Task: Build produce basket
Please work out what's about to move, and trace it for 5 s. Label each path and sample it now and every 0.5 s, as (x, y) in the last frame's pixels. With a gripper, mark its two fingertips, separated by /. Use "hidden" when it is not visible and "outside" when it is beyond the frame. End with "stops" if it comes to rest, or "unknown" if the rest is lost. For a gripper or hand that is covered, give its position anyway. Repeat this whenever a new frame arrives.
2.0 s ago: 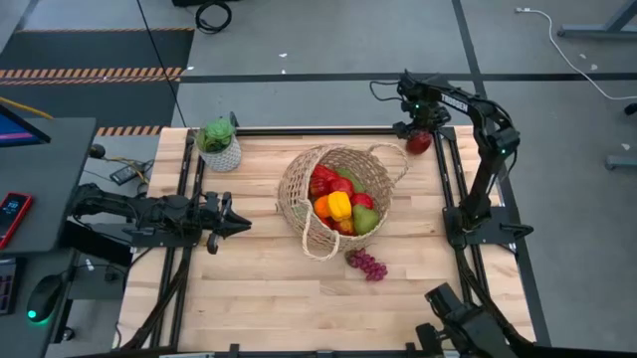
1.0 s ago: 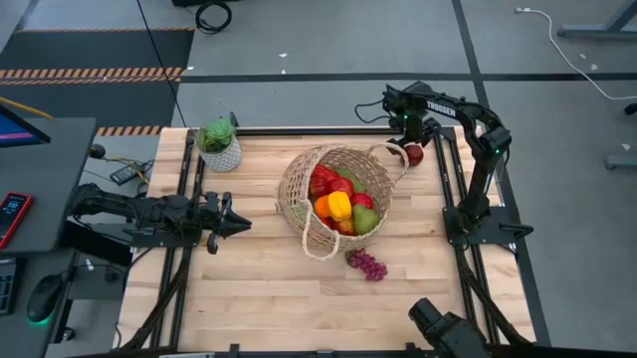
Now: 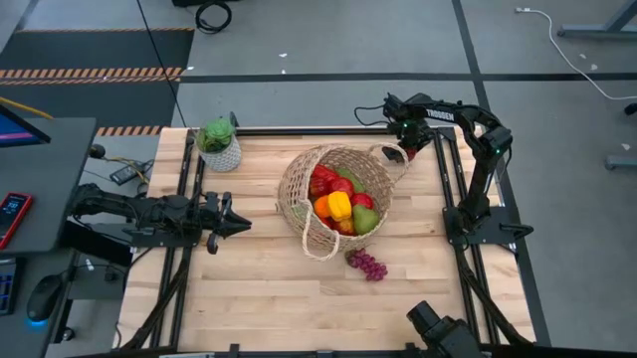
dark red apple: (406, 152) (396, 144) (386, 115) (371, 119) (358, 145) (352, 152) (348, 159) (349, 162) (348, 170) (341, 190) (332, 195)
robot's right gripper: (397, 161)/(414, 153) (391, 155)/(408, 148) (375, 125)/(390, 121) (365, 133)/(360, 121) (355, 165)/(344, 136) (342, 157)/(341, 125) (342, 169)/(339, 143) (340, 179)/(345, 149) (337, 182)/(347, 164) (332, 203)/(346, 192) (338, 202)/(354, 190)

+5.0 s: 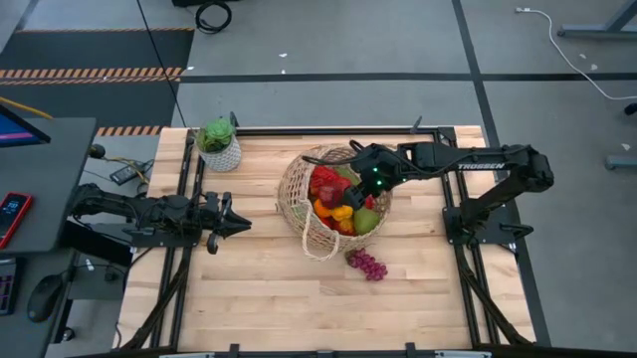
dark red apple: (332, 195) (318, 190) stops
robot's right gripper: (338, 202)/(354, 190) (340, 202)/(355, 189) (329, 224)/(331, 205) (334, 249)/(336, 224) (360, 259)/(370, 236) (382, 290)/(392, 265) (393, 284)/(401, 259) (377, 274)/(383, 248) (364, 276)/(373, 251) (357, 271)/(367, 250) (357, 273)/(362, 260)

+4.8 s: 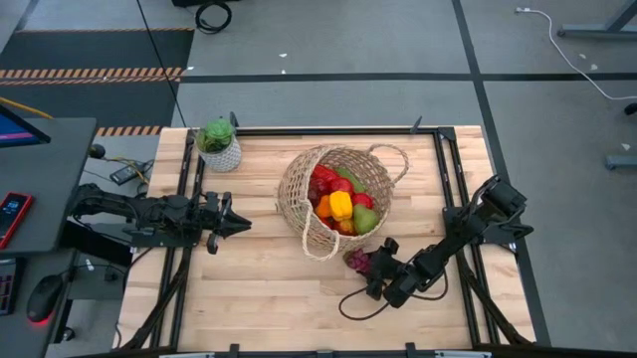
purple grape bunch: (364, 265) (366, 263) (368, 262) (374, 254) (385, 234) (383, 210) (378, 185) (372, 160) (361, 156) (356, 152) (356, 148)
robot's right gripper: (358, 270)/(364, 254) (359, 279)/(362, 267) (357, 278)/(358, 266) (371, 259)/(365, 250) (381, 238)/(370, 232) (376, 216)/(367, 210) (364, 181)/(358, 176) (362, 158)/(359, 155) (352, 155)/(350, 153) (348, 153)/(346, 150) (347, 148)/(346, 144)

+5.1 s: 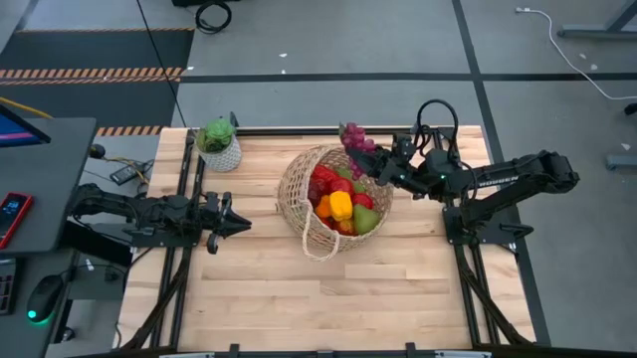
purple grape bunch: (356, 147) (353, 148) (350, 150) (347, 153) (348, 160) (352, 167) (353, 177) (356, 176) (369, 162) (359, 176) (352, 182)
robot's right gripper: (347, 148)/(346, 145) (344, 150)/(344, 146) (342, 151)/(343, 148) (339, 157)/(340, 154) (338, 166)/(344, 159) (342, 184)/(346, 176) (351, 189)/(353, 176) (352, 187)/(354, 172) (362, 170)/(363, 153) (357, 181)/(355, 165) (345, 200)/(343, 186)

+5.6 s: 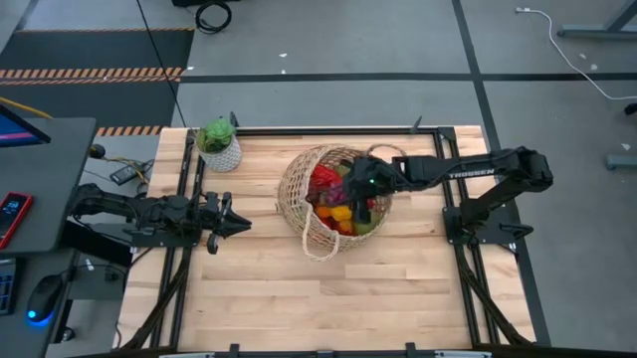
purple grape bunch: (343, 189) (348, 184) (352, 179) (356, 174) stops
robot's right gripper: (339, 203)/(340, 188) (350, 182)/(357, 160) (395, 188)/(394, 167) (420, 193)/(410, 176) (428, 193)/(416, 180) (421, 195)/(409, 184) (413, 196)/(403, 187) (408, 195)/(405, 179) stops

